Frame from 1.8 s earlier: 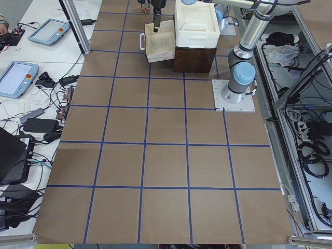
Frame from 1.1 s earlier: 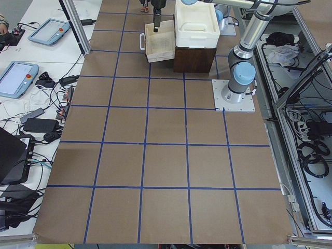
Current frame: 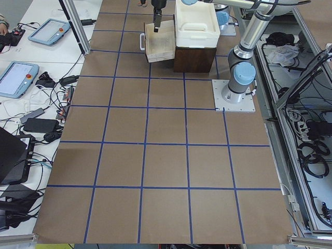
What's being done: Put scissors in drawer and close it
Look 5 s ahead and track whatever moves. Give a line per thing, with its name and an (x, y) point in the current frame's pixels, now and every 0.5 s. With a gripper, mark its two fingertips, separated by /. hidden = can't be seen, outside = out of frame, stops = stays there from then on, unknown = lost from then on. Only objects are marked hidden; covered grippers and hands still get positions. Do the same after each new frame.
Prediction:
orange-handled scissors: (143, 3) (147, 12) (152, 20) (155, 29) (157, 37) (157, 42) (157, 44) stops
left gripper: (142, 2)/(145, 2) (147, 10)/(149, 10) (151, 18)/(154, 18) (154, 26)/(157, 26) (156, 34)/(160, 34) (155, 32)/(161, 32) (154, 23)/(161, 23) (153, 14)/(161, 14) outside outside outside
right gripper: (156, 32)/(157, 29) (156, 32)/(157, 29) (156, 32)/(157, 29) (156, 32)/(157, 29) (156, 32)/(157, 29) (156, 32)/(157, 29) (156, 32)/(157, 29) (156, 32)/(157, 29) (157, 36)/(157, 33) (157, 41)/(158, 38) (156, 45)/(157, 42)

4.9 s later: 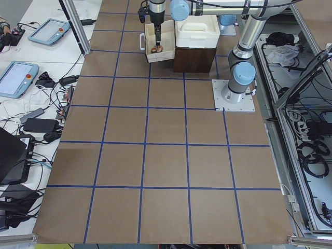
orange-handled scissors: (157, 46) (157, 46) (157, 46) (157, 46) (157, 46) (157, 46) (157, 45) (158, 45) (159, 44) (162, 43) (166, 43)
wooden drawer with white handle: (159, 41) (159, 41) (159, 41) (159, 41) (159, 41) (159, 41) (159, 41) (160, 40) (161, 40) (164, 40) (169, 39)
right gripper: (158, 45)/(158, 42) (147, 44)/(148, 41) (139, 41)/(139, 39) (135, 43)/(136, 40) (136, 47)/(136, 45) (136, 52)/(136, 49) (138, 53)/(138, 51) (141, 53)/(141, 51) (142, 51)/(142, 49) (145, 48)/(145, 46) (149, 45)/(149, 43)

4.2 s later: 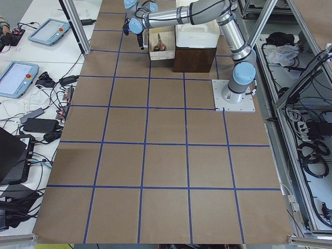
orange-handled scissors: (160, 44) (164, 43) (168, 42) hidden hidden hidden hidden hidden hidden hidden hidden
wooden drawer with white handle: (162, 40) (166, 39) (171, 39) (176, 38) (182, 38) (185, 38) stops
right gripper: (143, 49)/(143, 47) (147, 46)/(147, 44) (152, 43)/(152, 41) (157, 42)/(157, 40) (164, 42)/(164, 40) (166, 41)/(166, 39) (166, 41)/(166, 39) (163, 34)/(164, 32) (160, 24)/(161, 22) (158, 18)/(159, 15) (158, 22)/(159, 19)

